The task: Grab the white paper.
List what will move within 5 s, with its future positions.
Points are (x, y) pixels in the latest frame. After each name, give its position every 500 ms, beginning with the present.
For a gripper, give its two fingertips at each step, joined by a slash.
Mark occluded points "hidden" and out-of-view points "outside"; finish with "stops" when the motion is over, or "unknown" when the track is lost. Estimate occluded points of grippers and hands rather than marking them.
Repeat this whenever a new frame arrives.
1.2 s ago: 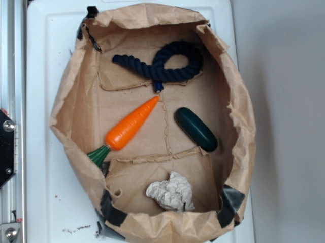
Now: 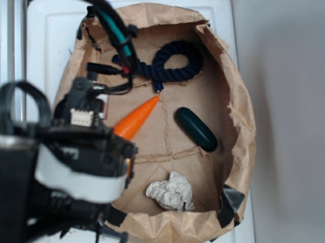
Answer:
crumpled white paper: (171, 192) (171, 192) (171, 192) (171, 192) (171, 192) (171, 192) (171, 192) (171, 192) (171, 195) (175, 200) (182, 201)
black robot gripper: (79, 195)/(101, 111) (113, 140)/(147, 75) (134, 146)/(176, 90) (139, 172)/(179, 119) (141, 177)/(182, 127) (142, 182)/(185, 136) (145, 187)/(188, 144) (150, 194)/(193, 153) (151, 203)/(193, 163) (155, 209)/(192, 174) (167, 210)/(194, 184)

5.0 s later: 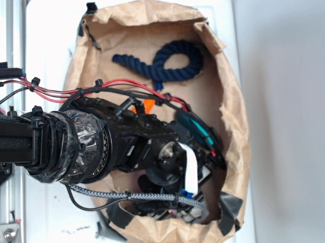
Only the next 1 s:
crumpled white paper: (182, 201) (179, 197) (166, 175)
black robot gripper: (167, 210)/(194, 184) (162, 205)/(188, 181) (145, 175)/(169, 154)

